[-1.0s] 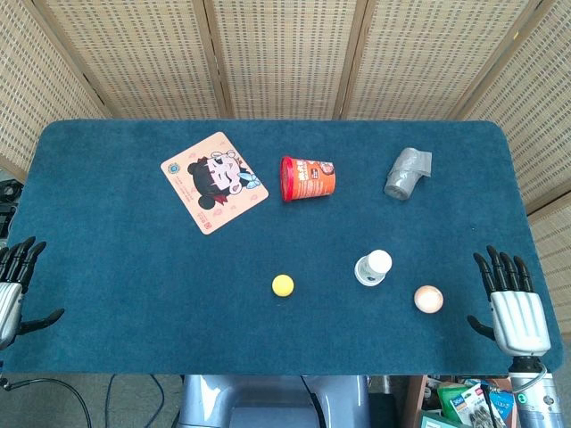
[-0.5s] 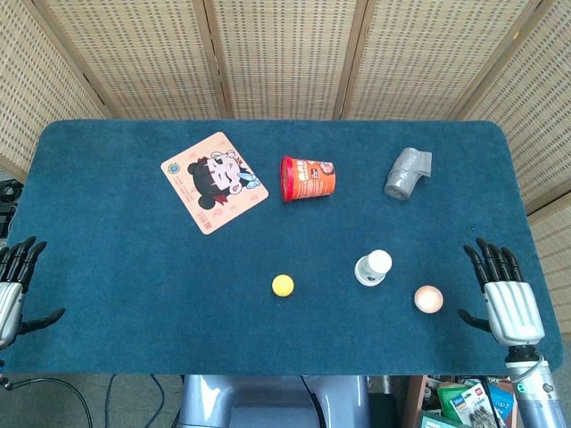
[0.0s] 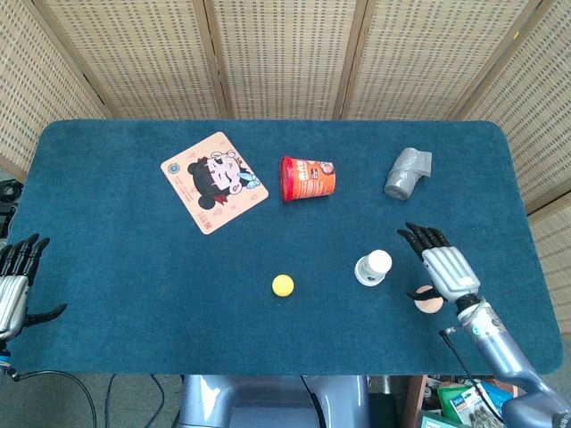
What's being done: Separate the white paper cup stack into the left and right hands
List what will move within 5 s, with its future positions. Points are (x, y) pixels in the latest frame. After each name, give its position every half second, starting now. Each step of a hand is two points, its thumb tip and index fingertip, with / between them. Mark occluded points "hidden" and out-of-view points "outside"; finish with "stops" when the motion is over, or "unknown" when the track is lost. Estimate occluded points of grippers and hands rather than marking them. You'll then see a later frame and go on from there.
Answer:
white paper cup stack: (373, 267) (373, 267) (373, 268) (360, 255) (311, 231) (273, 221) (262, 226) (265, 223) (269, 222) (271, 223) (273, 222)
single white paper cup: (372, 269) (372, 269) (371, 269) (359, 256) (307, 233) (269, 222) (259, 226) (261, 224) (265, 223) stops
left robot hand: (67, 305)/(49, 239) (67, 303)/(51, 237) (68, 303)/(53, 238) (70, 296)/(55, 231) (112, 255)/(106, 191) (165, 235)/(168, 174) (213, 228)/(219, 193) (229, 224)/(235, 201) (239, 222)/(244, 207) (244, 223)/(250, 211) (246, 223)/(252, 213)
right robot hand: (409, 293)/(398, 231) (389, 285)/(378, 234) (375, 281)/(369, 252) (360, 267)/(361, 238) (315, 237)/(323, 209) (280, 222)/(291, 198) (269, 226)/(282, 203) (272, 223)/(285, 201) (275, 221)/(287, 199) (278, 222)/(290, 199) (280, 222)/(292, 198)

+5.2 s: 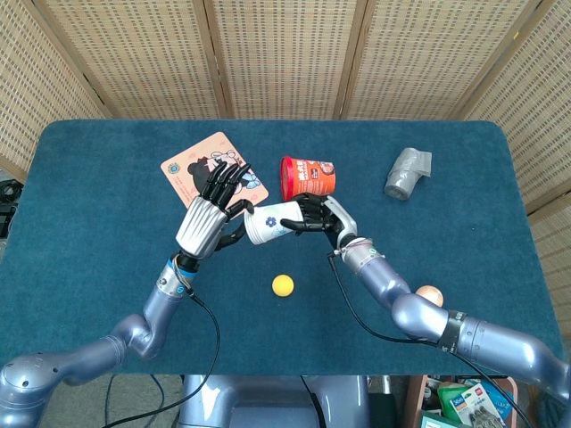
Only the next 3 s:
white paper cup stack: (274, 222) (274, 221) (280, 217) (311, 205) (347, 212) (378, 227) (405, 239)
single white paper cup: (269, 223) (270, 222) (269, 220) (246, 212) (203, 216) (169, 238) (145, 266)
left robot hand: (246, 223)/(252, 212) (247, 223)/(252, 212) (246, 221)/(250, 213) (224, 216)/(225, 210) (184, 218)/(185, 211) (160, 224)/(167, 203) (151, 230)/(166, 187)
right robot hand: (281, 221)/(293, 198) (282, 221)/(293, 198) (288, 217)/(299, 195) (318, 205)/(328, 184) (351, 215)/(361, 192) (377, 231)/(381, 196) (401, 244)/(396, 189)

